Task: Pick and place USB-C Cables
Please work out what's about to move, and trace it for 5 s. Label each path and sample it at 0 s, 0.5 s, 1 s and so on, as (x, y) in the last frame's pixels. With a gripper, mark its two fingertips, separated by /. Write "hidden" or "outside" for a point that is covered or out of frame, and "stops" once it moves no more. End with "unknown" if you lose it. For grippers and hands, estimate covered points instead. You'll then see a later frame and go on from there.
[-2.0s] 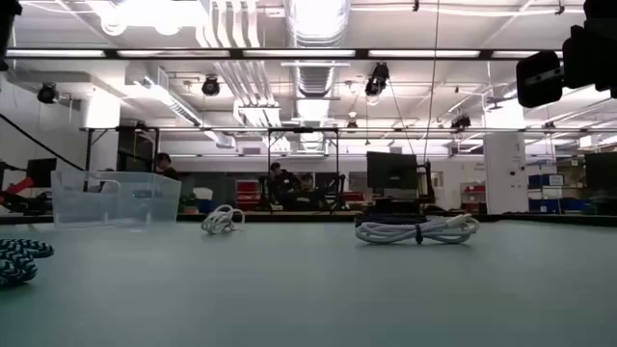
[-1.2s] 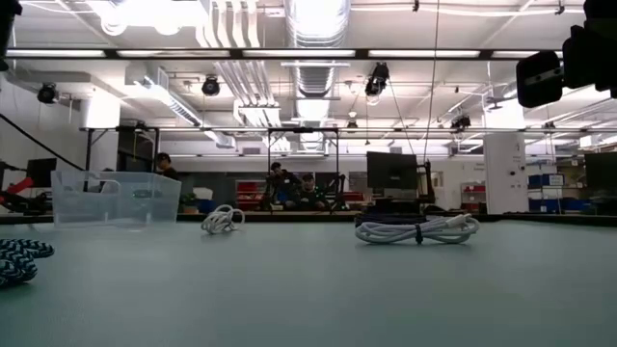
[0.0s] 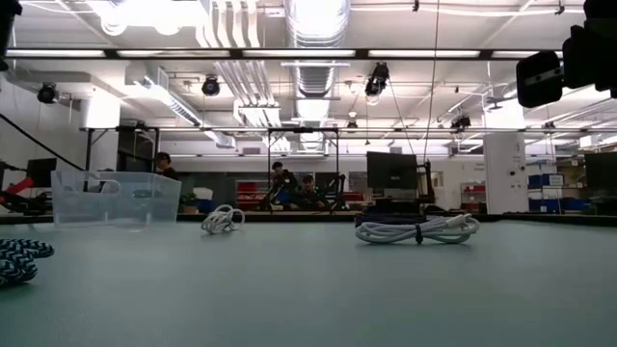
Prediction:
robot's left gripper: outside outside outside outside (157, 23)/(156, 23) (158, 11)/(158, 11) (185, 32)/(185, 32) (180, 106)/(180, 106) (187, 48)/(187, 48) (134, 38)/(134, 38) outside
robot's right gripper: (579, 40)/(576, 41) (579, 40)/(576, 41) (578, 37)/(576, 38) (579, 12)/(577, 13) (523, 12)/(521, 13) (512, 3)/(511, 4) outside outside outside outside outside

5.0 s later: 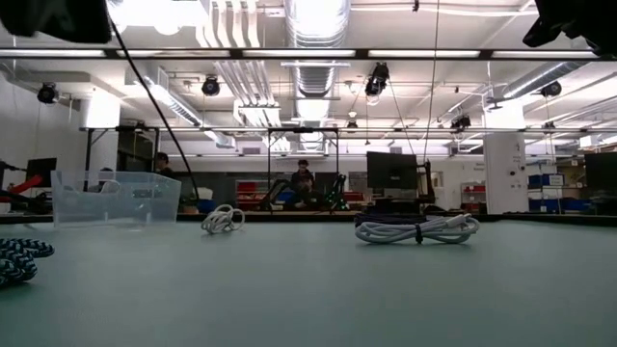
blue and black braided cable: (19, 261) (19, 261) (19, 261) (19, 261) (19, 261) (19, 261) (19, 261) (22, 262) (21, 263) (51, 188) (89, 89)
robot's left gripper: outside outside outside outside outside outside outside outside outside outside (88, 86)/(91, 83)

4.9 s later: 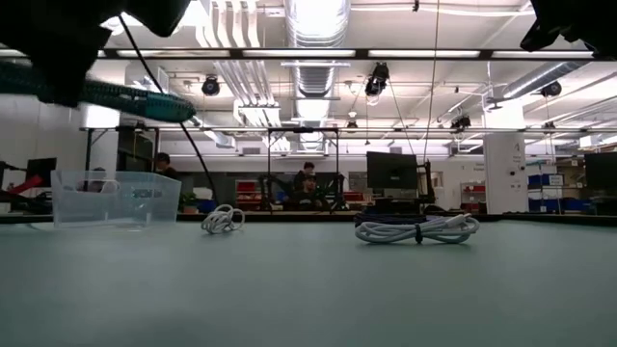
blue and black braided cable: (85, 93) (106, 73) (141, 92) (141, 106) (141, 120) (142, 134) (127, 150) (119, 165) (121, 174) (122, 182) (121, 192)
robot's left gripper: (72, 95)/(74, 92) (126, 86)/(130, 85) (151, 99)/(154, 99) (152, 123)/(155, 123) (152, 130)/(154, 130) (145, 138)/(147, 139) (135, 157)/(136, 157) (118, 171)/(120, 171) (132, 177)/(133, 177) (130, 183)/(131, 183) (121, 197)/(123, 198)

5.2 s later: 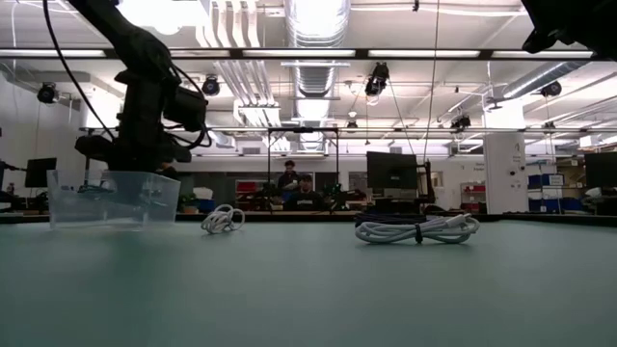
blue and black braided cable: (121, 196) (121, 198) (117, 201) (113, 204) (111, 206) (112, 208) (113, 209) (114, 211) (114, 213) (113, 214) (110, 217)
robot's left gripper: (127, 200)/(129, 200) (129, 201)/(130, 201) (127, 201)/(129, 201) (119, 207)/(120, 208) (120, 210)/(122, 210) (120, 210)/(122, 210) (121, 210)/(123, 210) stops

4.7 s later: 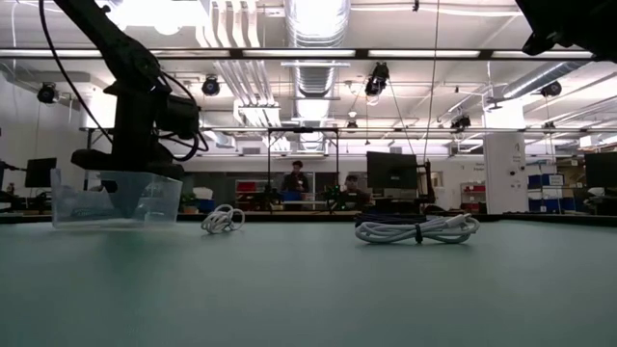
robot's left gripper: (122, 214)/(124, 214) (118, 214)/(127, 215) (126, 190)/(135, 190) (196, 138)/(204, 134) (268, 87)/(275, 78) (276, 116)/(284, 106) (229, 182)/(234, 181) (231, 196)/(234, 196) (222, 205)/(237, 206) (220, 213)/(235, 216) (222, 215)/(230, 216)

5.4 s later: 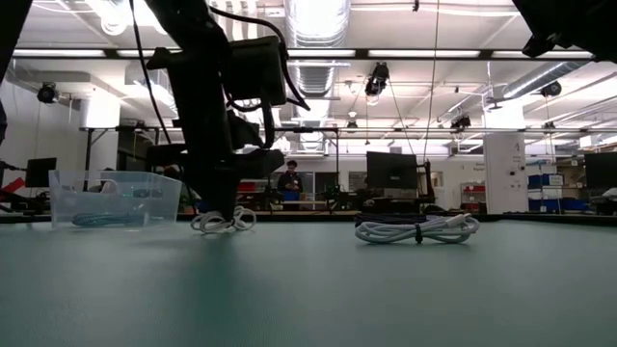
small coiled white cable: (224, 221) (229, 190) (235, 159) (211, 120) (151, 118) (126, 130) (134, 139) (138, 151) (129, 169) (121, 181) (116, 185)
robot's left gripper: (225, 215)/(226, 215) (228, 207)/(229, 207) (238, 158)/(239, 158) (229, 95)/(230, 95) (149, 112)/(149, 113) (118, 135)/(118, 135) (130, 137)/(130, 137) (130, 142)/(129, 143) (128, 163)/(127, 163) (115, 180)/(114, 181) (116, 180)/(116, 180)

